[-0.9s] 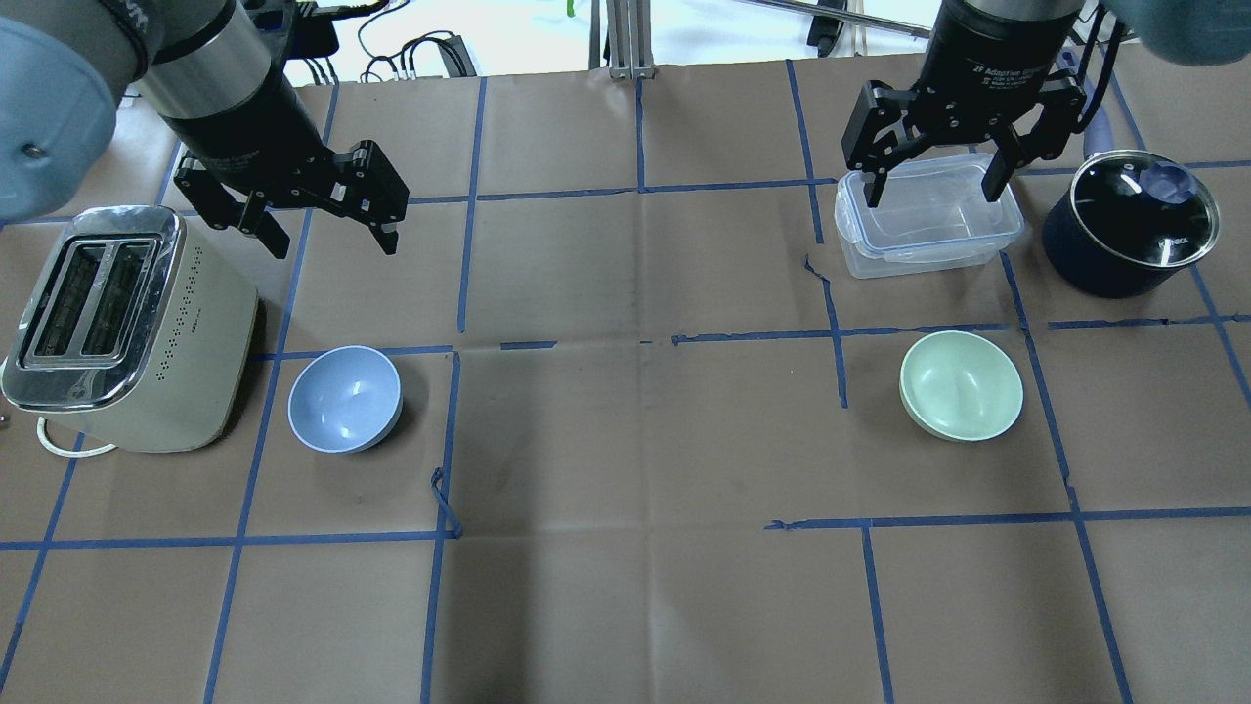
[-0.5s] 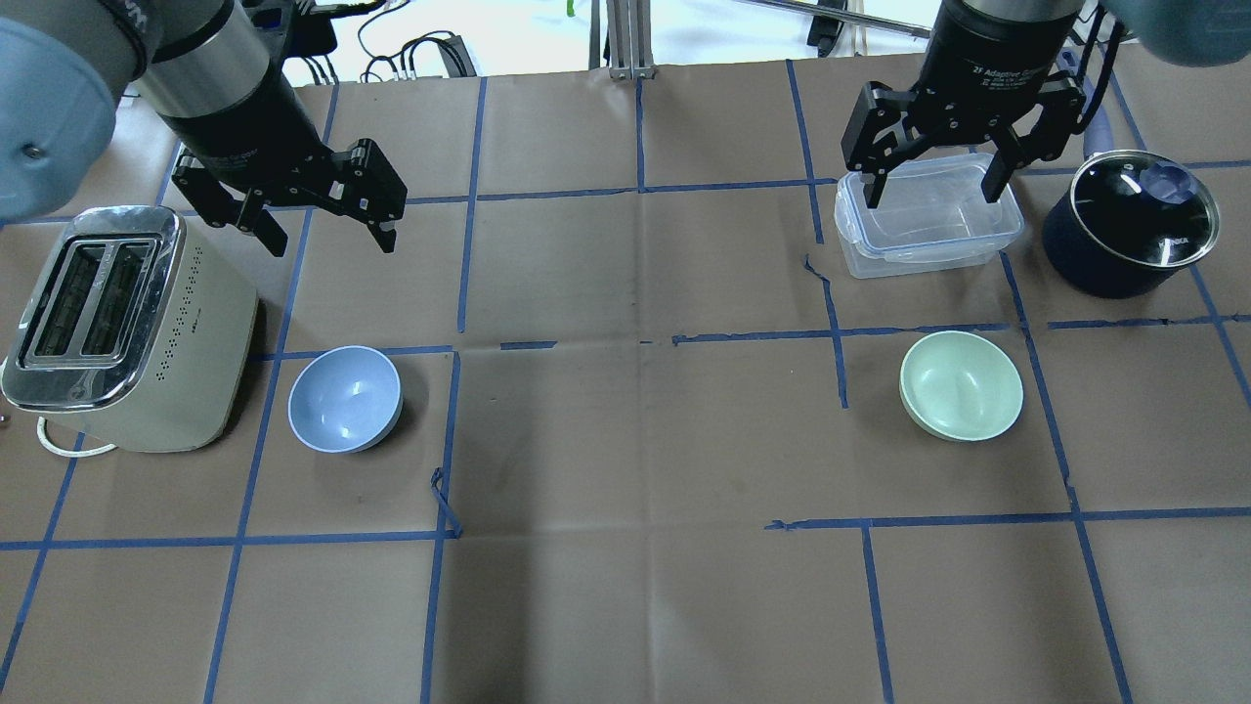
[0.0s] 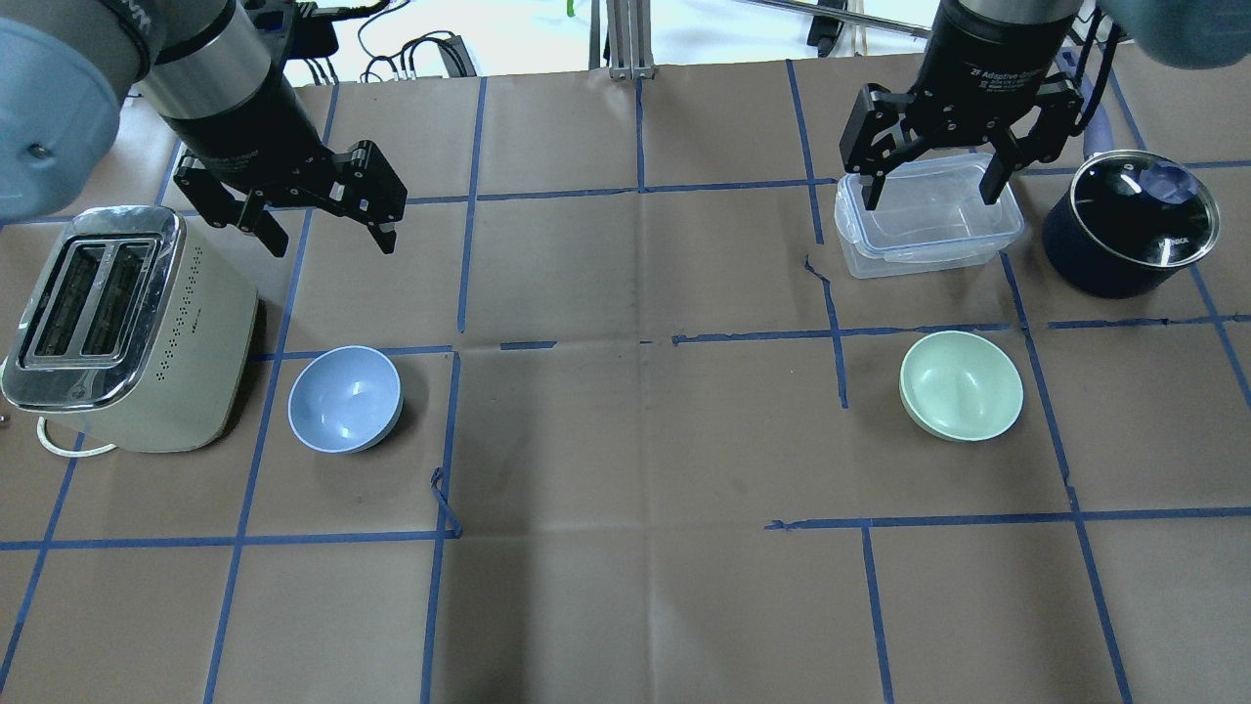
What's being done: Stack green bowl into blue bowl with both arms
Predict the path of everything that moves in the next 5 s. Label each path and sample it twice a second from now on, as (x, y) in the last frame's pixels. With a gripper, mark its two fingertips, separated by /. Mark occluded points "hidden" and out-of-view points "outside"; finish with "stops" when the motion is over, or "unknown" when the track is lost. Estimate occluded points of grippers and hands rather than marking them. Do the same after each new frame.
blue bowl: (346, 399) (346, 399) (346, 399) (353, 392) (366, 381) (379, 370) (452, 339) (570, 313) (631, 318) (645, 319) (645, 319)
green bowl: (960, 385) (960, 385) (960, 385) (960, 385) (960, 385) (960, 385) (960, 385) (962, 387) (968, 369) (995, 292) (955, 228)
robot's left gripper: (287, 248)/(387, 244) (293, 253)/(390, 251) (311, 317)/(398, 314) (356, 384)/(426, 382) (381, 401)/(427, 400) (406, 390)/(413, 390) (505, 323)/(510, 323) (652, 318)/(656, 319) (679, 328)/(692, 331) (603, 289)/(671, 304) (429, 257)/(524, 265)
robot's right gripper: (871, 203)/(979, 199) (889, 199)/(997, 194) (1007, 187)/(1110, 181) (1065, 230)/(1159, 225) (1028, 335)/(1109, 334) (987, 392)/(1063, 396) (984, 394)/(1057, 397) (1010, 395)/(1025, 396) (1026, 346)/(1029, 347) (1069, 262)/(1073, 262) (1037, 218)/(1040, 218)

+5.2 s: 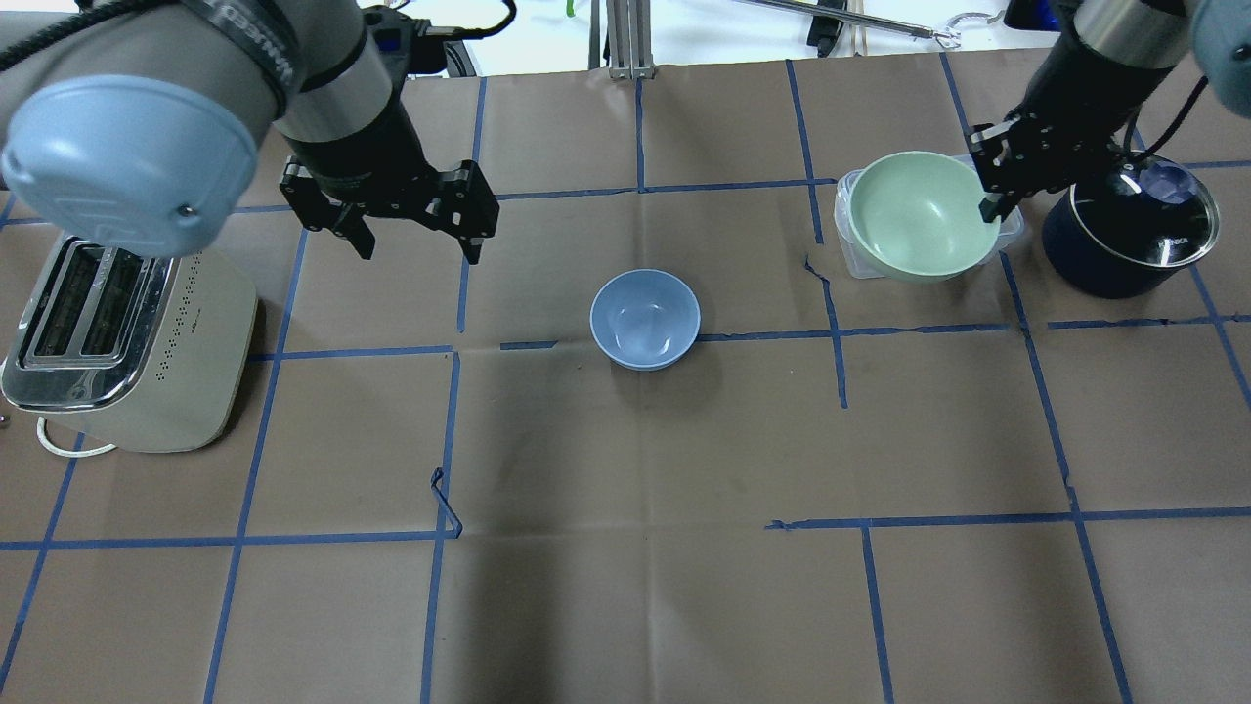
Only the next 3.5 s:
green bowl: (925, 215) (789, 213) (642, 246) (637, 284) (642, 304) stops
robot's left gripper: (379, 253)/(476, 256) (323, 262)/(423, 261) stops
robot's right gripper: (991, 216)/(994, 216) (809, 227)/(812, 227) (694, 258)/(698, 259) (691, 291)/(694, 291) (698, 316)/(701, 317) (681, 276)/(731, 286) (724, 216)/(807, 233) (845, 216)/(946, 223)

